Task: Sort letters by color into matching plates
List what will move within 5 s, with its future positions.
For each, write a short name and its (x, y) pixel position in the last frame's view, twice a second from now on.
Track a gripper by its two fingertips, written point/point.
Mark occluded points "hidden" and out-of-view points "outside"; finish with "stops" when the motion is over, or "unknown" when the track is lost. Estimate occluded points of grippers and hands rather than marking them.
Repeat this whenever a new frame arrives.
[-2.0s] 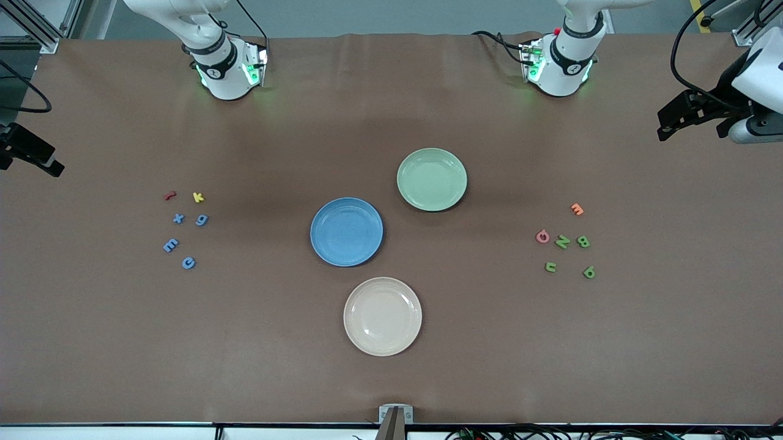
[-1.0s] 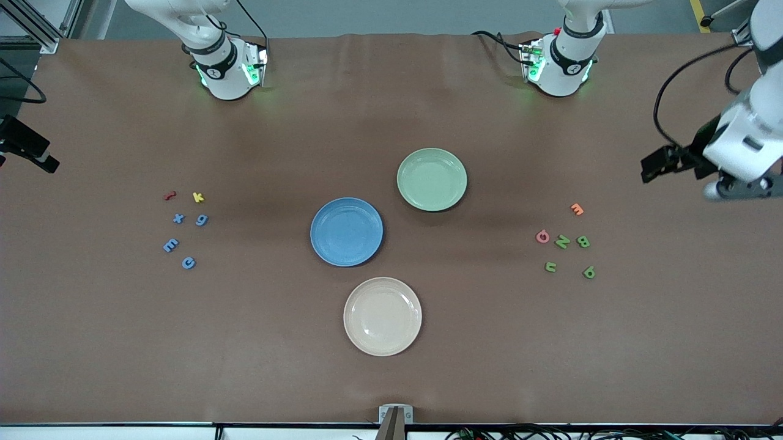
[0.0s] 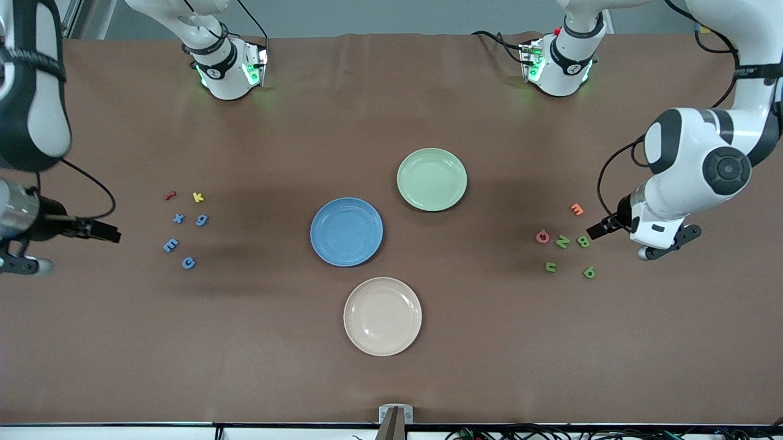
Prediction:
green letter N: (563, 242) (563, 242) (563, 242) (563, 242) hidden (563, 242) hidden hidden hidden hidden (428, 171)
robot's left gripper: (591, 235)/(621, 218) (573, 247)/(592, 228) (561, 248)/(577, 231) (556, 250)/(571, 235) (555, 249)/(567, 236) (558, 250)/(566, 243) (518, 234)/(527, 228) (460, 206)/(469, 200) (427, 178)/(436, 172) (419, 175)/(434, 165) (431, 213)/(456, 193)
robot's right gripper: (76, 233)/(118, 238) (105, 251)/(141, 252) (124, 251)/(157, 253) (143, 253)/(173, 254) (151, 249)/(175, 250) (158, 247)/(176, 248) (162, 247)/(172, 248) (165, 246)/(175, 246) (158, 250)/(169, 250) (202, 250)/(215, 250) (281, 230)/(294, 230)

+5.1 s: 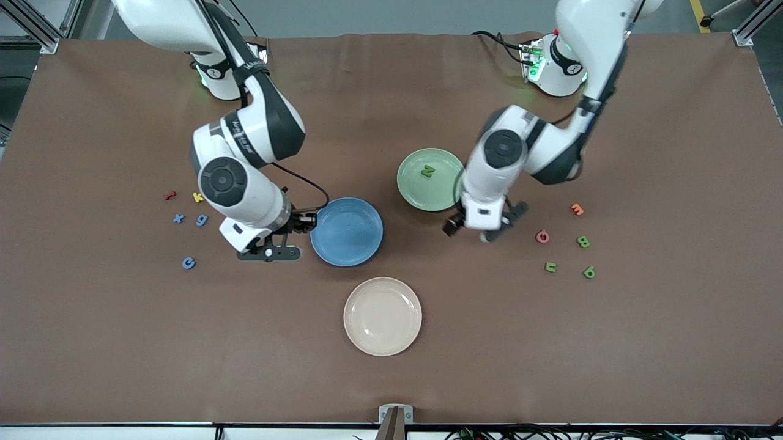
green letter u: (551, 266) (551, 266) (551, 266) (551, 266) (550, 267) (549, 269) (547, 269) hidden hidden hidden (428, 189)
robot's left gripper: (449, 229)/(473, 208) (519, 275)/(535, 248) (547, 287)/(553, 256) (556, 285)/(560, 257) (553, 282)/(557, 258) (551, 276)/(553, 266) (530, 270)/(532, 262) (463, 233)/(465, 224) (423, 194)/(426, 186) (428, 206)/(435, 184) (490, 255)/(505, 227)
robot's right gripper: (290, 229)/(303, 229) (324, 235)/(335, 234) (341, 239)/(352, 238) (350, 235)/(361, 233) (325, 231)/(358, 227) (251, 239)/(288, 239) (176, 250)/(212, 248) (152, 264)/(185, 258) (162, 274)/(194, 269) (170, 266)/(201, 261) (176, 265)/(200, 261)

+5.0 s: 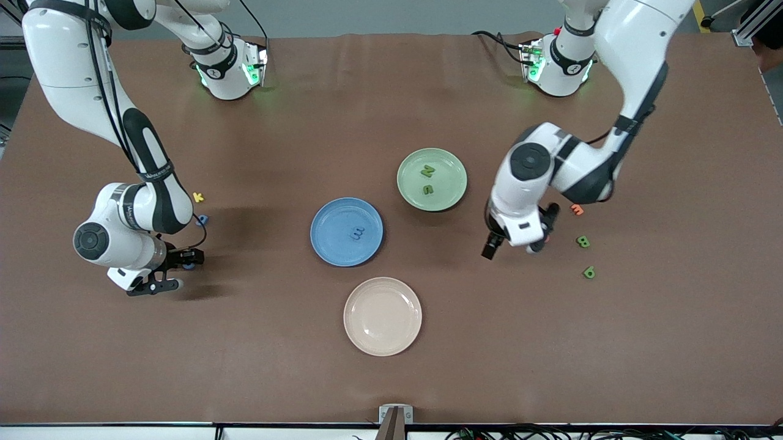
blue letter G: (188, 263) (188, 263) (188, 263) hidden hidden hidden (345, 229) stops
green letter p: (590, 273) hidden hidden (590, 273) hidden (590, 273) (588, 272) (565, 268) hidden hidden (420, 180)
robot's left gripper: (487, 253)/(500, 224) (537, 266)/(564, 248) (578, 274)/(606, 261) (582, 279)/(606, 264) (583, 280)/(601, 265) (583, 280)/(598, 268) (588, 279)/(594, 273) (574, 281)/(581, 276) (504, 253)/(511, 248) (437, 200)/(444, 194) (427, 190)/(442, 176)
robot's right gripper: (175, 265)/(200, 260) (181, 266)/(193, 264) (181, 270)/(194, 268) (216, 248)/(230, 247) (307, 222)/(321, 224) (333, 226)/(345, 227) (334, 224)/(354, 226) (310, 223)/(343, 226) (232, 235)/(267, 235) (177, 242)/(211, 239) (175, 233)/(206, 231)

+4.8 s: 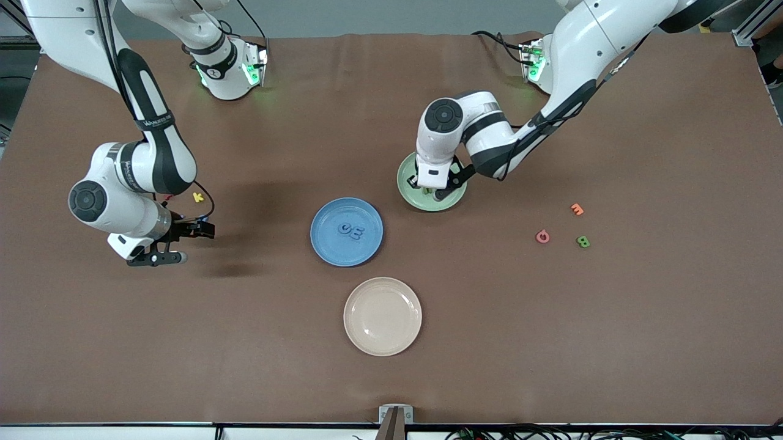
blue lowercase letter g: (202, 220) (202, 220) hidden hidden hidden (202, 220) (202, 220) (205, 220) (228, 218) (251, 217) (273, 215)
robot's left gripper: (422, 185)/(430, 179) (446, 208)/(470, 189) (535, 244)/(563, 228) (581, 242)/(606, 232) (582, 244)/(601, 237) (582, 245)/(597, 238) (580, 245)/(595, 239) (583, 245)/(590, 241) (572, 245)/(580, 242) (532, 237)/(540, 233) (466, 211)/(474, 206)
robot's right gripper: (179, 238)/(211, 235) (176, 229)/(207, 228) (174, 225)/(204, 225) (177, 225)/(206, 226) (187, 219)/(214, 221) (193, 218)/(213, 219) (196, 219)/(208, 220) (197, 219)/(205, 220) (194, 222)/(202, 222) (179, 221)/(189, 222) (274, 210)/(285, 211)

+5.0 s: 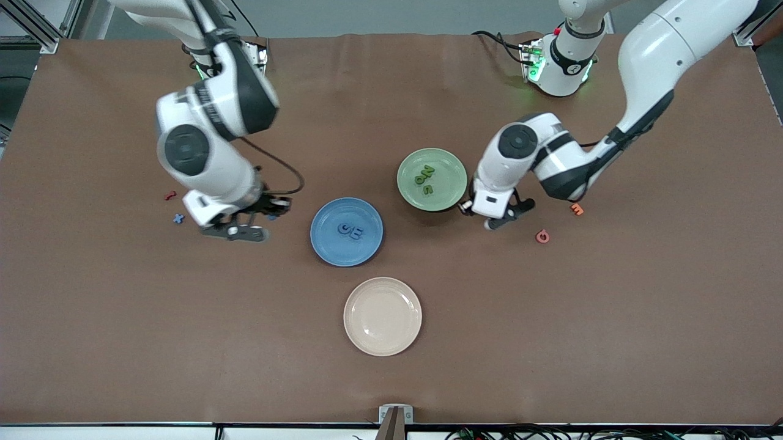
blue lowercase letter g: (273, 215) hidden hidden (365, 222) stops
robot's left gripper: (470, 212)/(478, 208) (432, 187)/(442, 180) (425, 208)/(449, 189) (484, 264)/(511, 243) (551, 280)/(586, 263) (589, 267)/(629, 254) (653, 215)/(700, 201) (668, 151)/(718, 143) (653, 126)/(703, 119) (661, 131)/(714, 127) (662, 133)/(715, 130)
robot's right gripper: (268, 211)/(278, 212) (335, 211)/(344, 211) (356, 216)/(365, 216) (356, 220)/(367, 219) (336, 209)/(366, 208) (246, 214)/(283, 214) (161, 225)/(197, 224) (150, 227)/(182, 225) (154, 220)/(186, 219) (158, 219)/(188, 219) (167, 218)/(191, 218)

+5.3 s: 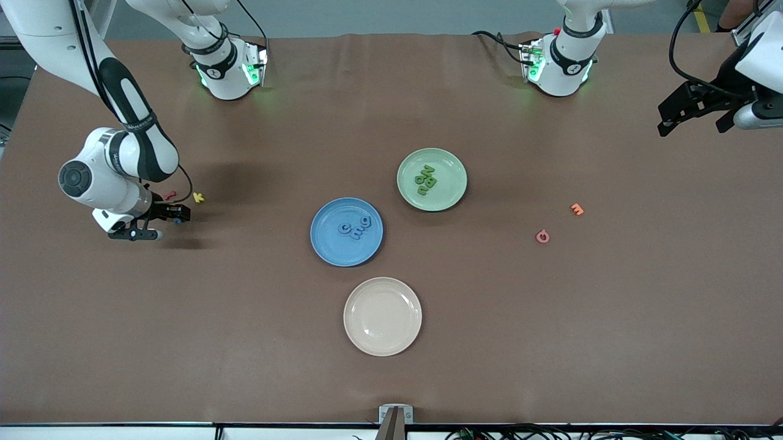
blue letter x: (179, 219) (179, 219) (179, 219) (172, 225) (190, 226) (255, 217) (299, 215) (321, 220) (329, 226) stops
robot's right gripper: (165, 217)/(187, 217) (168, 215)/(187, 216) (173, 217)/(182, 217) (169, 227)/(178, 227) (168, 226)/(178, 225) (252, 215)/(263, 215) (297, 213)/(307, 211) (312, 218)/(322, 216) (317, 221)/(327, 220) (318, 222)/(331, 220) (302, 209)/(335, 203)

